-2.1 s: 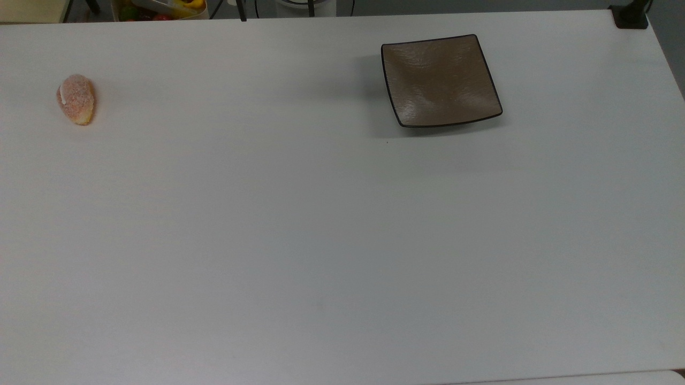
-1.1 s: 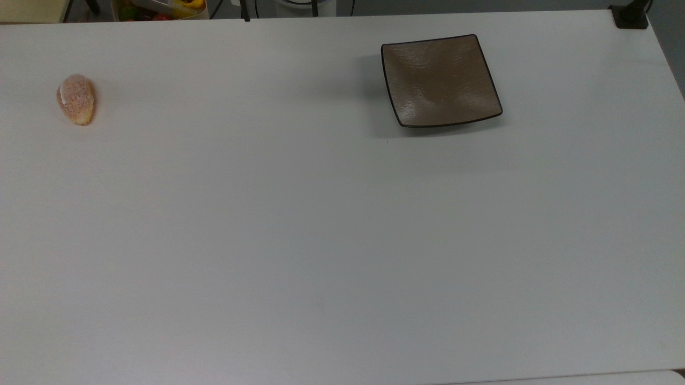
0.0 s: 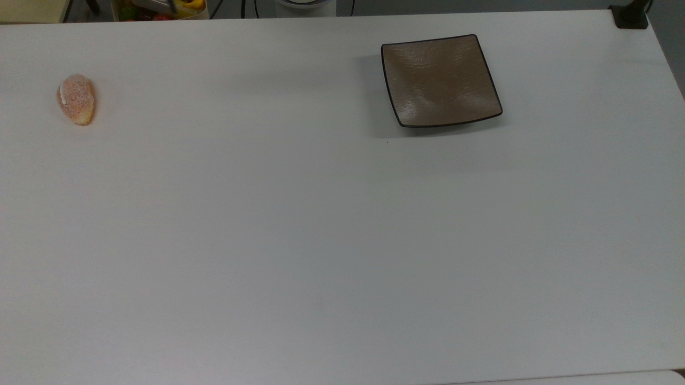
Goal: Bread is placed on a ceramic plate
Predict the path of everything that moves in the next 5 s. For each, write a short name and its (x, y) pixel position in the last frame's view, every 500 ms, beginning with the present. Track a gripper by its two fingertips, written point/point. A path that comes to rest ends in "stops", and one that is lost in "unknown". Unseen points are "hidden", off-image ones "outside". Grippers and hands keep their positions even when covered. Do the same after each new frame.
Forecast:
oval bread roll: (76, 99) (76, 99) (76, 99) (76, 99) (76, 99) (76, 97) (79, 99) (79, 99) (87, 92) (128, 67) (212, 35)
gripper: (176, 9)/outside (69, 3)/outside (38, 47)/(94, 38) (47, 85)/(97, 76) (55, 106)/(102, 98) (58, 105)/(104, 98) (59, 102)/(98, 96) (72, 102)/(88, 100) (77, 98)/(87, 96) (118, 70)/(129, 68) (200, 35)/(212, 31)

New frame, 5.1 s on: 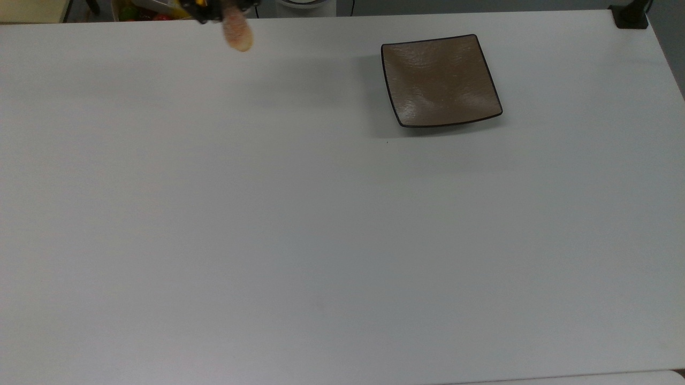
oval bread roll: (236, 27) (349, 24) (403, 32) (427, 62) (438, 77) (439, 85) stops
gripper: (228, 28)/(239, 24) (332, 24)/(343, 20) (386, 33)/(397, 28) (414, 68)/(426, 63) (427, 79)/(440, 75) (426, 90)/(442, 84) (420, 90)/(455, 76) (424, 89)/(460, 75) (414, 52)/(459, 41) (363, 5)/(419, 0) outside

